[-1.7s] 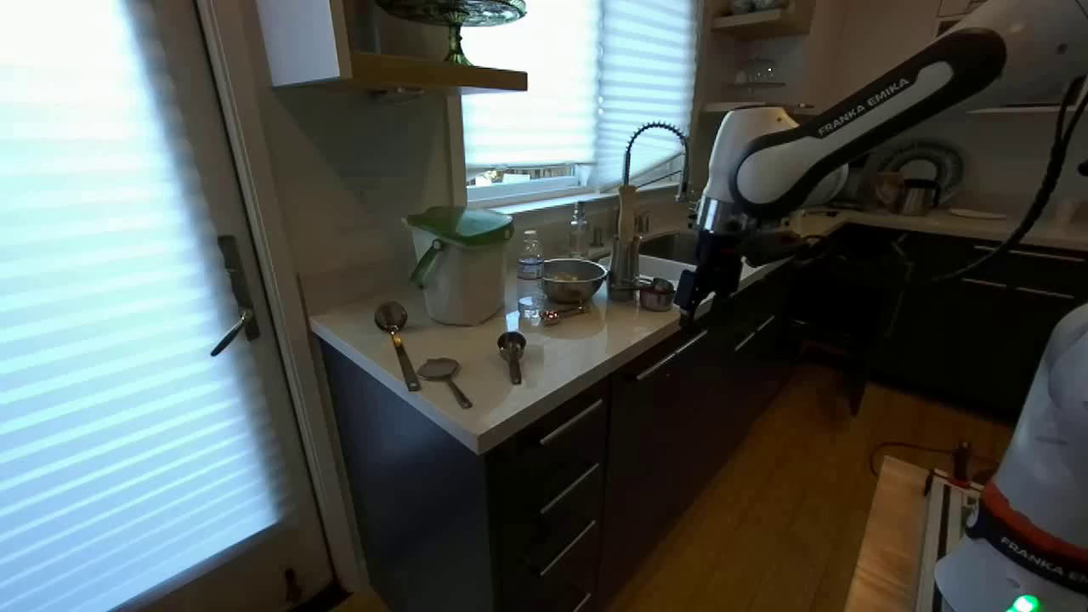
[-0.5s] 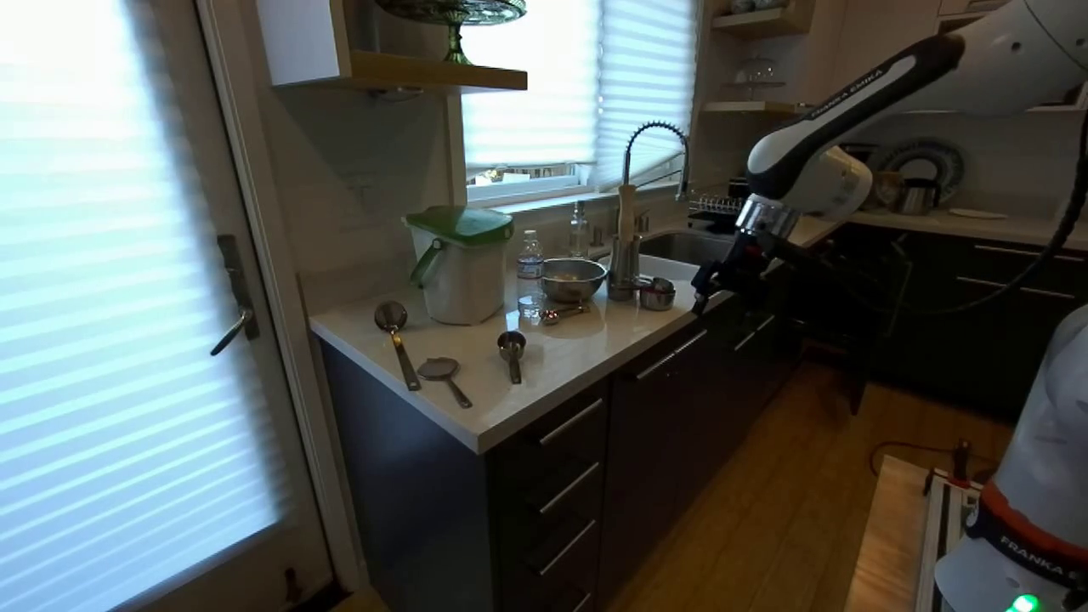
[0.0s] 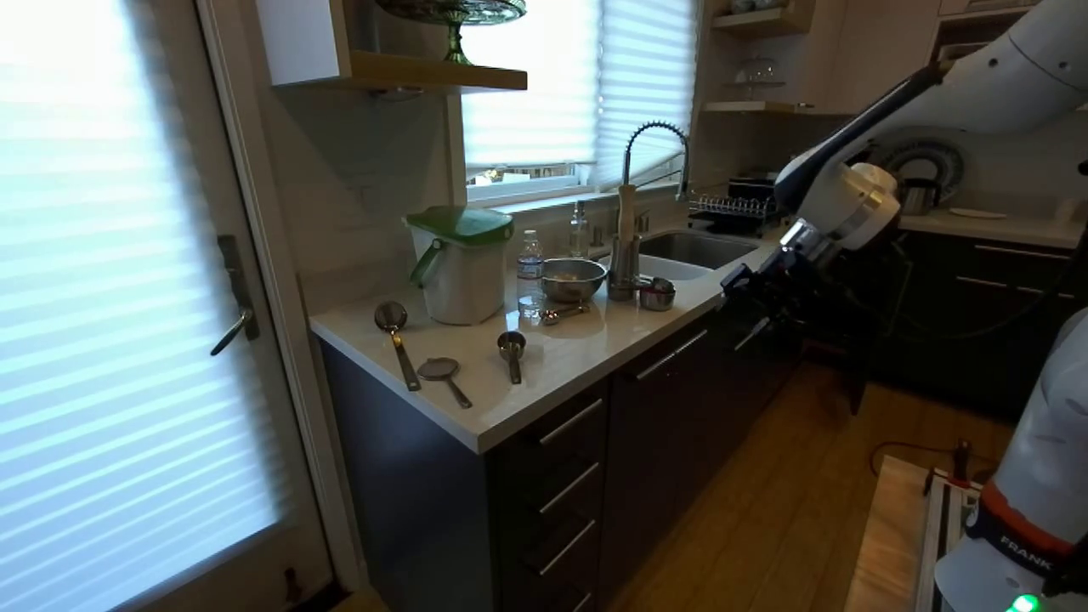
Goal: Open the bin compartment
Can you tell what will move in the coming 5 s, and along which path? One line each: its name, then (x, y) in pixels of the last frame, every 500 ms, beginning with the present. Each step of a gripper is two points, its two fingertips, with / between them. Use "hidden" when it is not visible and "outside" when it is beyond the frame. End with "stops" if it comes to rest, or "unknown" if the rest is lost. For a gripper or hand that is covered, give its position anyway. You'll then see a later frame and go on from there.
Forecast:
gripper: (752, 334)/(718, 314) (765, 357)/(730, 335) (763, 355)/(729, 333) (745, 344)/(715, 317) (738, 353)/(711, 326) (731, 358)/(705, 332) (726, 361)/(702, 335) (719, 362)/(697, 334) (711, 361)/(693, 337) (694, 346)/(689, 339) (694, 346)/(689, 340)

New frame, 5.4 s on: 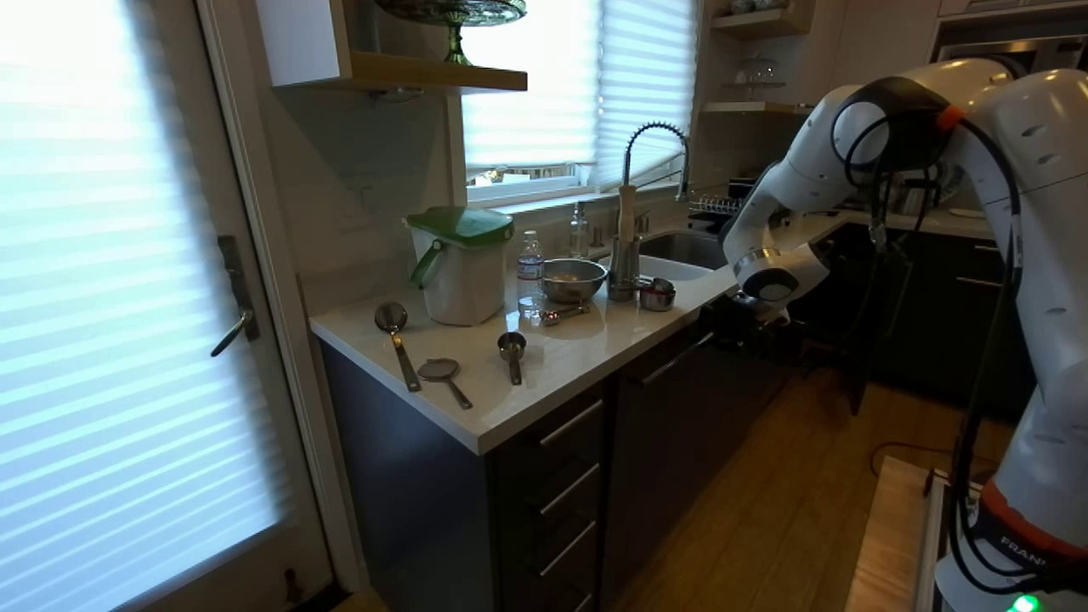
dark pull-out bin drawer: (656, 449) (666, 462) (681, 475) stops
gripper: (700, 348)/(695, 343) (730, 358)/(724, 353) (782, 376)/(775, 371) (817, 387)/(787, 372) (829, 368)/(789, 352) (823, 338)/(784, 322) (801, 309)/(763, 300) (781, 300)/(746, 297) (766, 317)/(736, 323) (763, 337)/(743, 354) (765, 340)/(751, 361)

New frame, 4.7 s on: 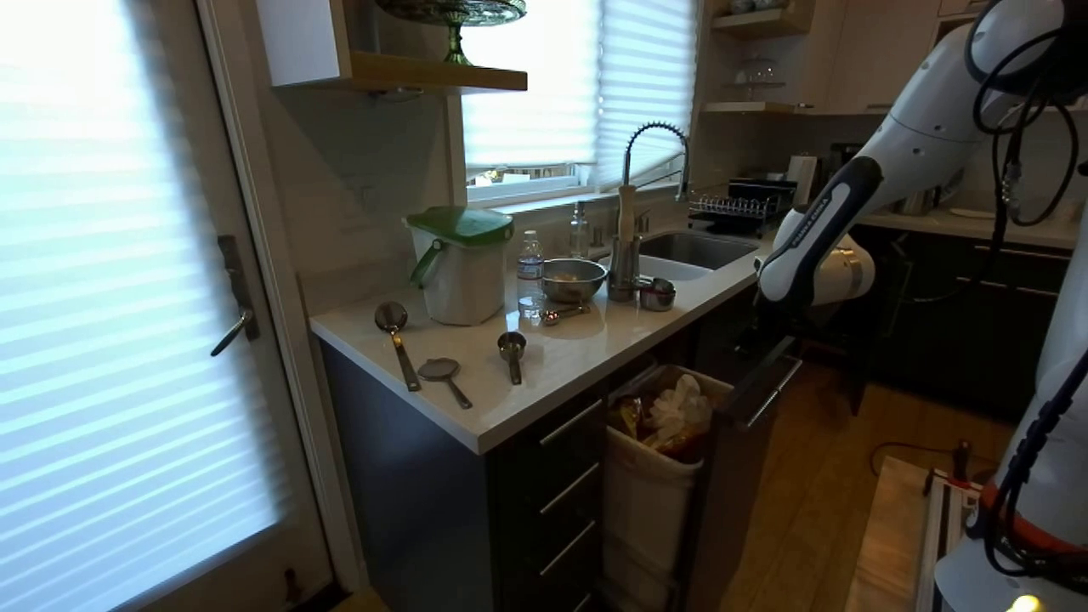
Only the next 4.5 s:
dark pull-out bin drawer: (687, 479) (687, 479) (695, 481) (704, 483) (711, 485) (715, 486) (722, 488) (729, 490) stops
gripper: (763, 339)/(745, 358) (769, 342)/(755, 363) (780, 348)/(765, 366) (810, 360)/(794, 377) (825, 365)/(807, 381) (836, 370)/(818, 386) (851, 376)/(832, 391) (867, 382)/(848, 397) (874, 385)/(854, 399) (826, 346)/(804, 359)

